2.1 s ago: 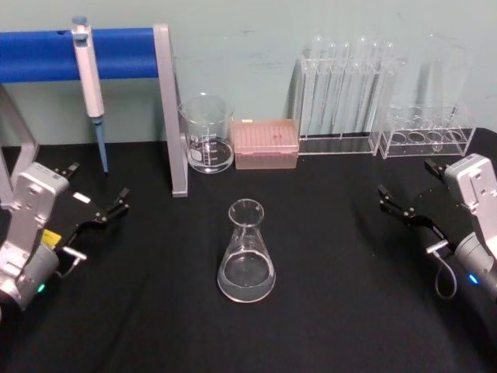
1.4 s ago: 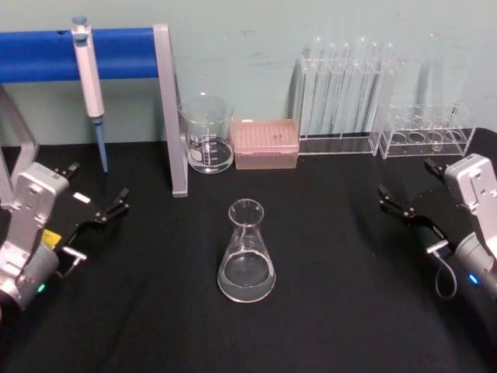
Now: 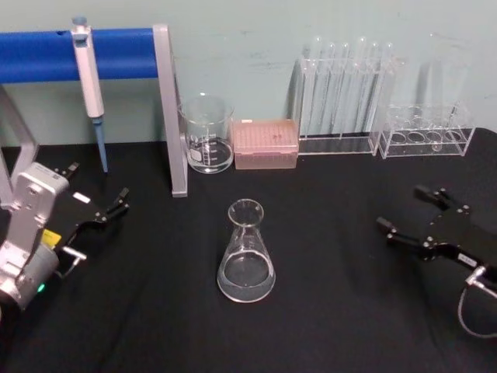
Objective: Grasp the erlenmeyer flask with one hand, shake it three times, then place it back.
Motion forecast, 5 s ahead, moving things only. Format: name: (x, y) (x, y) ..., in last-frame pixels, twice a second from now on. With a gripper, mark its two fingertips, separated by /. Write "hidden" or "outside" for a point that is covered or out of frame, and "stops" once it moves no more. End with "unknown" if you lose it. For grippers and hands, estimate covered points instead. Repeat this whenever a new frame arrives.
robot's right gripper: (385, 223)/(421, 192) (337, 241)/(365, 202) (301, 251)/(323, 208) (277, 254)/(295, 211) (260, 246)/(276, 204) (250, 243)/(265, 202) (243, 241)/(257, 201) (237, 244)/(249, 202) stops

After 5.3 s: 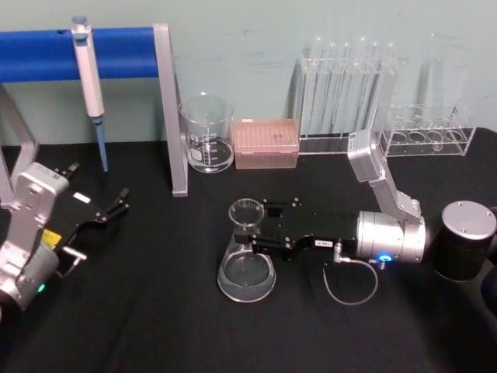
glass erlenmeyer flask: (246, 255) (246, 254) (247, 242) (248, 199) (278, 169) (322, 172) (321, 176) (264, 197) (245, 200) (276, 185) (290, 183)
robot's right gripper: (239, 234)/(246, 211) (240, 232)/(246, 213) (239, 220)/(246, 202) (244, 172)/(256, 153) (279, 141)/(296, 126) (326, 143)/(346, 130) (340, 145)/(362, 134) (258, 166)/(275, 149) (202, 192)/(215, 171) (256, 163)/(273, 145) (372, 144)/(395, 132)

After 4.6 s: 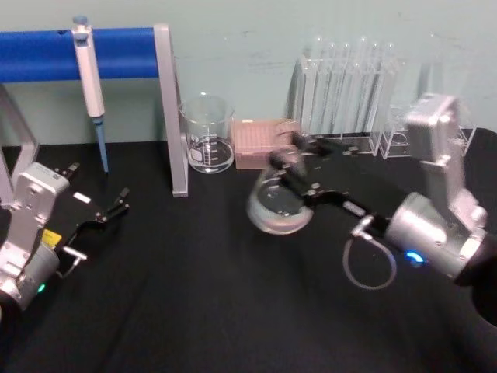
glass erlenmeyer flask: (282, 182) (292, 183) (302, 185) (231, 207) (224, 204) (271, 192) (355, 174) (351, 175) (269, 185) (242, 191) (233, 198)
robot's right gripper: (278, 156)/(296, 140) (385, 144)/(408, 133) (359, 148)/(381, 136) (227, 180)/(242, 161) (203, 190)/(216, 169) (270, 154)/(287, 136) (363, 143)/(384, 130) (355, 145)/(375, 132) (263, 157)/(279, 140) (228, 167)/(242, 149) (228, 171)/(241, 153)

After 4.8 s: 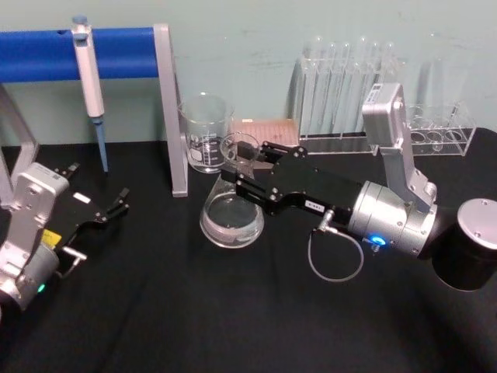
glass erlenmeyer flask: (233, 195) (234, 204) (242, 216) (244, 226) (246, 235) (248, 243) (250, 249) (252, 252) stops
robot's right gripper: (229, 169)/(242, 150) (228, 178)/(240, 159) (236, 191)/(247, 173) (238, 202)/(249, 183) (240, 212)/(249, 194) (242, 219)/(251, 201) (243, 226)/(252, 209) (244, 228)/(253, 211) stops

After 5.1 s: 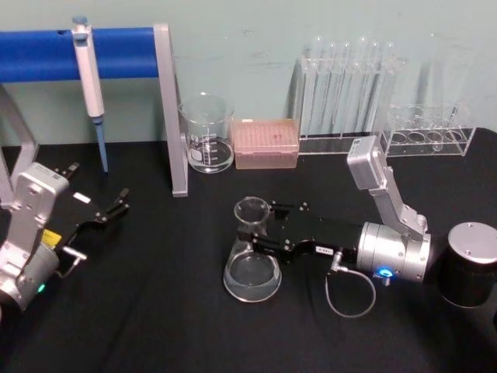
robot's right gripper: (244, 230)/(254, 212) (240, 239)/(259, 204) (239, 241)/(260, 203) (248, 244)/(270, 207) (277, 259)/(298, 221) (333, 194)/(368, 167) (349, 152)/(394, 131) (341, 177)/(384, 158) (334, 195)/(376, 176) (332, 205)/(373, 187) (332, 205)/(373, 187)

